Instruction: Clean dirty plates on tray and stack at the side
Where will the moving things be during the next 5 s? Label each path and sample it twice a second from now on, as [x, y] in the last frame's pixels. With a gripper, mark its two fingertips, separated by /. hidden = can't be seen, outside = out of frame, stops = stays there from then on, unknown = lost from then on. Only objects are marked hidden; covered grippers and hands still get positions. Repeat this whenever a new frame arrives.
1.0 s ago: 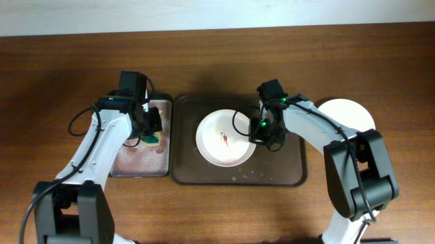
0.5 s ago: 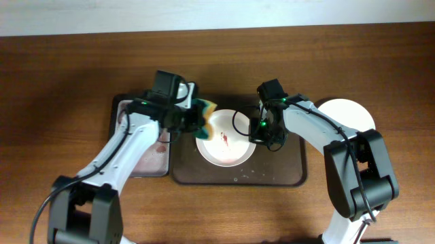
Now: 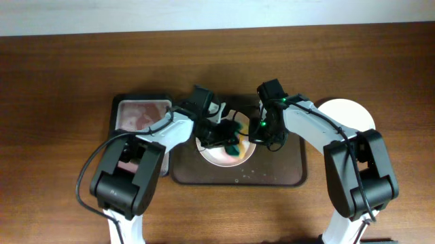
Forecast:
green and yellow sponge: [236, 141] [205, 129] [171, 138] [156, 141] [153, 140] [149, 137] [149, 132] stops
white plate: [226, 138] [222, 138] [222, 138] [222, 138] [223, 138] [224, 138] [227, 137] [244, 123] [254, 104] [262, 95] [306, 96]
robot's left gripper: [237, 141]/[237, 141] [204, 130]/[204, 130] [157, 122]/[157, 122] [143, 133]/[166, 130] [143, 121]/[160, 118] [153, 142]/[153, 142] [131, 139]/[163, 135] stops
robot's right gripper: [254, 142]/[254, 142] [251, 144]/[254, 144] [248, 139]/[254, 139] [250, 139]/[254, 140] [251, 141]/[254, 141] [251, 141]/[254, 142] [253, 141]/[253, 141] [290, 118]/[291, 118] [278, 104]/[278, 104] [281, 97]/[281, 97] [348, 109]/[348, 109]

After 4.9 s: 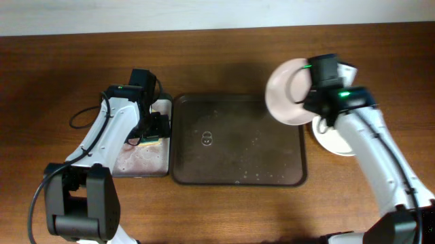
white plate: [293, 91] [358, 113] [349, 121] [343, 125] stops
robot's left gripper: [131, 139]/[163, 135] [132, 139]/[164, 134] [138, 140]/[169, 132] [128, 157]/[161, 149] [112, 164]/[149, 160] [112, 164]/[149, 161] [112, 164]/[149, 161] [112, 164]/[149, 161] [109, 164]/[147, 161] [115, 149]/[153, 153] [122, 153]/[158, 158]
robot's right gripper: [326, 102]/[326, 102] [379, 135]/[379, 136] [320, 136]/[335, 148] [302, 140]/[329, 143] [325, 168]/[367, 170] [325, 150]/[366, 151] [311, 141]/[347, 138] [303, 148]/[338, 146] stops

